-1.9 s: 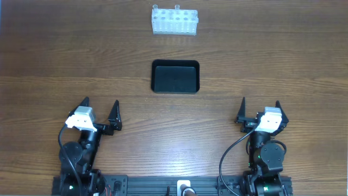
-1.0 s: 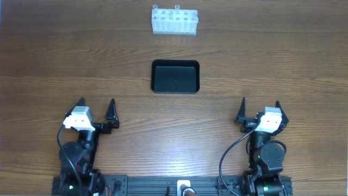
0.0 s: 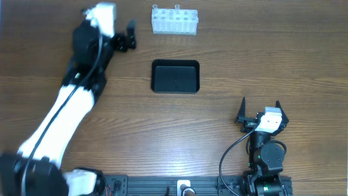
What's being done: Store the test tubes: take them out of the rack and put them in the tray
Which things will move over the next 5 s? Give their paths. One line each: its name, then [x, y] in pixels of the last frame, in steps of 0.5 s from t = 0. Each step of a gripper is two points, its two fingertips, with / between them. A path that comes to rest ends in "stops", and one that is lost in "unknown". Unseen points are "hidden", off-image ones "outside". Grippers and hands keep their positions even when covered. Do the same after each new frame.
clear test tube: [156, 16] [156, 16] [156, 16] [156, 16] hidden hidden hidden hidden [157, 61] [158, 78] [159, 79]
robot's left gripper: [104, 15]/[134, 19] outside/[165, 4] [144, 1]/[167, 6] [146, 4]/[162, 6] [152, 6]/[161, 7] [157, 6]/[160, 6] [158, 7]/[161, 7] outside [155, 46]/[158, 46] [158, 64]/[160, 64] [155, 60]/[166, 60]

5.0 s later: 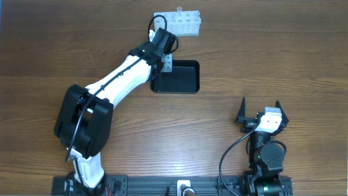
clear test tube: [173, 24] hidden hidden hidden hidden hidden hidden hidden hidden [170, 64] [171, 74]
robot's left gripper: [155, 60]/[166, 60] [156, 4]/[180, 3] [162, 14]/[181, 15] [163, 11]/[178, 11] [171, 12]/[176, 12] [173, 11]/[176, 11] [174, 10]/[176, 10] outside [163, 6]/[166, 6] [168, 47]/[171, 46] [171, 60]/[174, 60]

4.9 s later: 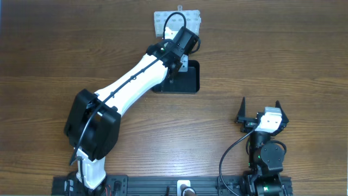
robot's left gripper: [172, 59]/[175, 59] [168, 62]/[171, 62] [165, 64]/[174, 64] [153, 31]/[176, 30] [76, 40]/[111, 39] [79, 81]/[111, 82] [87, 94]/[116, 97] [89, 98]/[117, 101] stops

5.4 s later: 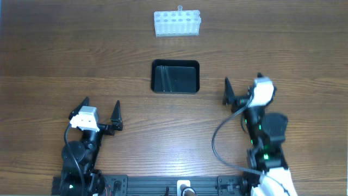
robot's right gripper: [227, 78]/[257, 73] [172, 53]/[197, 43] [160, 25]/[185, 21] [165, 12]/[190, 10] [166, 10]/[187, 8] [169, 10]/[184, 9] [169, 9]/[183, 6] [170, 8]/[183, 6] [174, 6]/[182, 5] [178, 6]/[180, 6] [179, 2]/[181, 2]

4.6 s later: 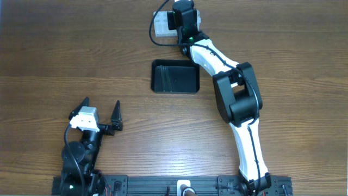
clear test tube: hidden hidden hidden [180, 68] [177, 78] [175, 79] [171, 79] stops
robot's right gripper: [178, 6]/[180, 6] outside [194, 5]/[197, 5] [175, 56]/[177, 56] [175, 65]/[177, 65] [170, 66]/[179, 66] [163, 44]/[185, 41] [180, 4]/[206, 1] [186, 14]/[206, 13] [194, 12]/[201, 12] [196, 12]/[198, 12]

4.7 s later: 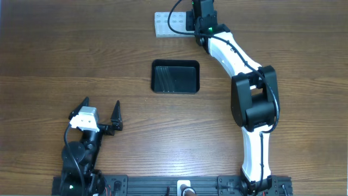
clear test tube: hidden hidden hidden [193, 66] [188, 76] [188, 79] stops
robot's right gripper: [196, 12]/[199, 12] [197, 9]/[198, 9] outside [188, 54]/[190, 54] [188, 62]/[189, 62] [186, 64]/[191, 65] [183, 33]/[210, 31] [256, 32]/[293, 34] [248, 87]/[281, 89] [245, 96]/[276, 98] [245, 98]/[275, 101]

